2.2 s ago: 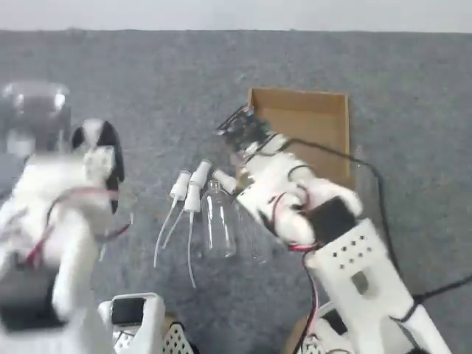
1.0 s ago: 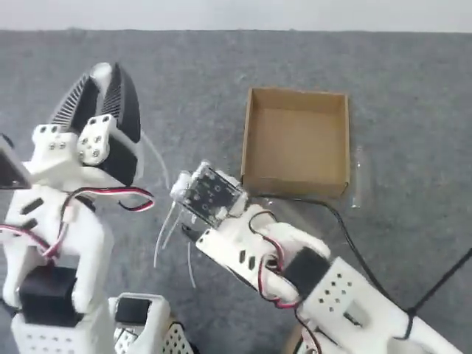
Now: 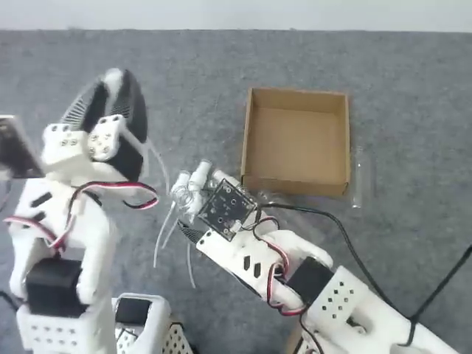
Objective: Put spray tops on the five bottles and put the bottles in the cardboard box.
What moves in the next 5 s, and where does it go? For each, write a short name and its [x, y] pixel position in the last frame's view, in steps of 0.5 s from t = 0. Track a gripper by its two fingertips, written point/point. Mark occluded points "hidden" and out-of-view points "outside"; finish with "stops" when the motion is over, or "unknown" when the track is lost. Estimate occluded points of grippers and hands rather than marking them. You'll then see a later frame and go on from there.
white spray top: [128, 112] [148, 117] [164, 132] [179, 152] [191, 169] [192, 173] [191, 170] [205, 159] [222, 148] stops
clear plastic bottle: [199, 214] [201, 214] [204, 212] [208, 208] [211, 205] [211, 204] [211, 202] [222, 195] [230, 187] stops
left gripper: [100, 80]/[127, 69] [122, 83]/[148, 75] [142, 97]/[168, 92] [162, 118]/[187, 118] [174, 132]/[199, 137] [161, 123]/[185, 127] [149, 114]/[179, 118] [145, 142]/[179, 145] [154, 162]/[185, 166] stops
right gripper: [178, 221]/[211, 194] [179, 223]/[212, 194] [181, 220]/[212, 189] [183, 215]/[212, 180] [184, 209]/[212, 174] [180, 203]/[210, 175] [179, 201]/[210, 174] [194, 191]/[226, 169] [208, 178]/[243, 159] stops

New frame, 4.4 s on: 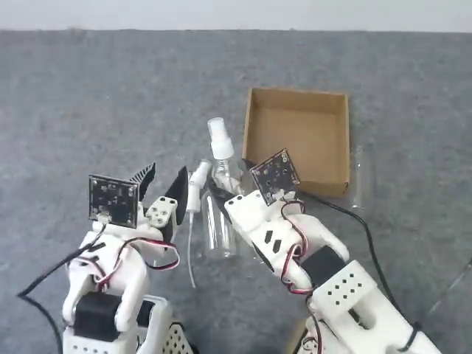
white spray top: [222, 148] [222, 148] [222, 148] [222, 148] [223, 150] [231, 113] [242, 93] [257, 83] [271, 74] stops
clear plastic bottle: [230, 187] [230, 187] [230, 187] [230, 187] [230, 188] [238, 154] [247, 133] [258, 122] [269, 111] [269, 105] [268, 102]
left gripper: [155, 162]/[186, 166] [155, 162]/[186, 166] [155, 162]/[186, 166] [155, 162]/[186, 166] [155, 162]/[186, 166] [185, 169]/[225, 184] [196, 172]/[234, 190] [194, 171]/[224, 186] [192, 171]/[214, 183] [177, 165]/[188, 170] [165, 160]/[170, 160]
right gripper: [208, 178]/[243, 159] [208, 178]/[243, 159] [208, 178]/[243, 159] [208, 178]/[243, 160] [209, 178]/[243, 161] [216, 145]/[254, 127] [226, 123]/[265, 107] [237, 109]/[276, 97] [248, 94]/[287, 86] [252, 90]/[287, 84] [253, 89]/[286, 84]

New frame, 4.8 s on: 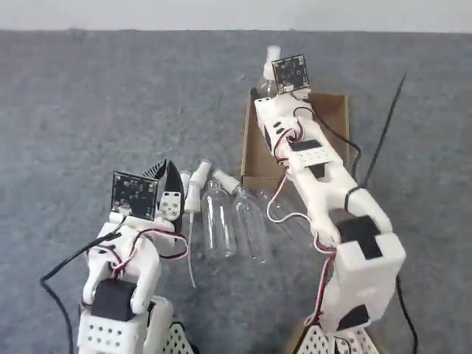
white spray top: [271, 72] [272, 72] [273, 73] [277, 76] hidden hidden hidden [278, 78] stops
clear plastic bottle: [268, 102] [269, 102] [270, 103] [273, 106] hidden hidden hidden [276, 110] stops
clear plastic bottle: [288, 218] [288, 218] [288, 218] [288, 218] [288, 218] hidden hidden hidden hidden [288, 209] [316, 207]
left gripper: [165, 160]/[170, 160] [165, 160]/[170, 160] [165, 160]/[170, 160] [165, 160]/[170, 160] [165, 160]/[170, 160] [165, 160]/[169, 160] [164, 160]/[169, 160] [161, 158]/[166, 159] [149, 151]/[155, 152] [137, 144]/[144, 145] [142, 148]/[152, 148]
right gripper: [253, 88]/[286, 84] [254, 89]/[287, 85] [255, 89]/[287, 85] [254, 90]/[292, 85] [254, 88]/[298, 82] [257, 120]/[300, 111] [261, 176]/[298, 161] [265, 221]/[296, 200] [269, 217]/[296, 199] [273, 214]/[296, 198] [303, 212]/[325, 197]

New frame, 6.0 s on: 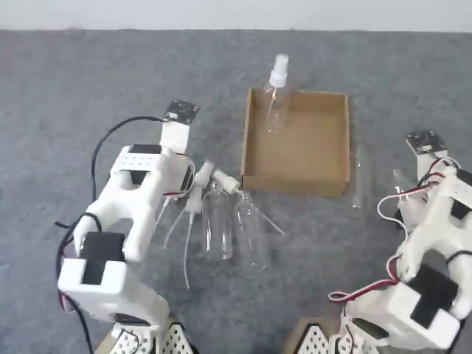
white spray top: [173, 190] hidden hidden hidden hidden hidden hidden hidden [132, 146] [128, 115] [146, 104]
clear plastic bottle: [410, 203] [412, 203] [410, 205] hidden hidden hidden hidden hidden hidden [226, 201] [214, 207]
left gripper: [171, 169]/[190, 169] [166, 171]/[183, 172] [156, 181]/[173, 183] [153, 187]/[169, 188] [153, 187]/[169, 188] [153, 187]/[170, 188] [153, 186]/[169, 187] [141, 167]/[159, 168] [120, 126]/[142, 123] [112, 90]/[138, 85] [126, 78]/[152, 73]
right gripper: [397, 210]/[422, 196] [398, 211]/[427, 197] [396, 198]/[430, 190] [392, 194]/[427, 189] [388, 201]/[423, 198] [388, 204]/[420, 201] [396, 194]/[424, 191] [384, 166]/[413, 161] [300, 166]/[330, 151] [208, 209]/[237, 181] [194, 217]/[222, 187]

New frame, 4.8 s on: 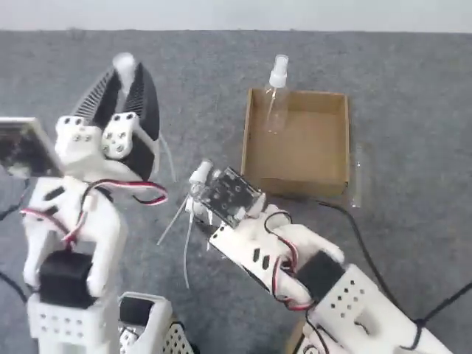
white spray top: [135, 94] [161, 118] [188, 142] [198, 157] [198, 166] [204, 150] [214, 117] [239, 100] [272, 94] [303, 87] [321, 75]
clear plastic bottle: [213, 208] [216, 206] [219, 204] [219, 203] [219, 204] [221, 187] [225, 159] [245, 143] [275, 135] [302, 126] [315, 110]
left gripper: [114, 68]/[140, 62] [144, 93]/[169, 90] [174, 119]/[198, 119] [180, 129]/[204, 130] [170, 129]/[194, 131] [171, 144]/[203, 150] [179, 168]/[223, 182] [185, 178]/[233, 196] [189, 180]/[236, 197] [189, 179]/[230, 195] [169, 170]/[184, 175]
right gripper: [194, 218]/[223, 190] [194, 215]/[221, 184] [194, 212]/[219, 178] [193, 208]/[218, 176] [191, 204]/[218, 176] [194, 183]/[225, 159] [201, 151]/[236, 131] [222, 133]/[260, 117] [253, 125]/[292, 112] [281, 114]/[320, 105] [299, 94]/[334, 90]

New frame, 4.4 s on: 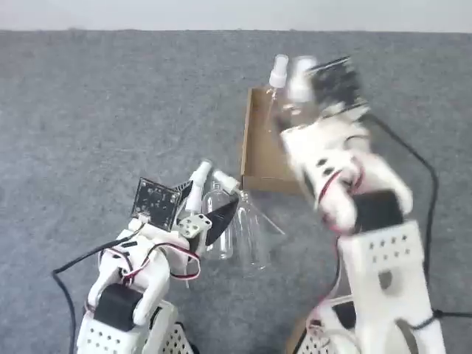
white spray top: [299, 89] [317, 78] [327, 73] [324, 78] [326, 79] [333, 83] [333, 83] hidden hidden [333, 83] [333, 83]
clear plastic bottle: [299, 129] [312, 113] [319, 105] [318, 110] [319, 110] [324, 113] [324, 113] hidden hidden [324, 113] [324, 113]
left gripper: [192, 181]/[239, 198] [173, 172]/[193, 179] [161, 167]/[166, 168] [162, 167]/[166, 168] [162, 167]/[166, 168] [162, 167]/[166, 168] [162, 167]/[166, 168] [162, 167]/[166, 168] [160, 167]/[165, 168] [152, 167]/[156, 167] [145, 167]/[150, 167]
right gripper: [277, 118]/[317, 108] [295, 98]/[331, 93] [306, 89]/[339, 86] [305, 94]/[337, 91] [306, 94]/[341, 91] [311, 94]/[353, 91] [312, 94]/[360, 91] [317, 69]/[372, 66] [304, 98]/[353, 87] [244, 193]/[280, 174] [228, 230]/[262, 210]

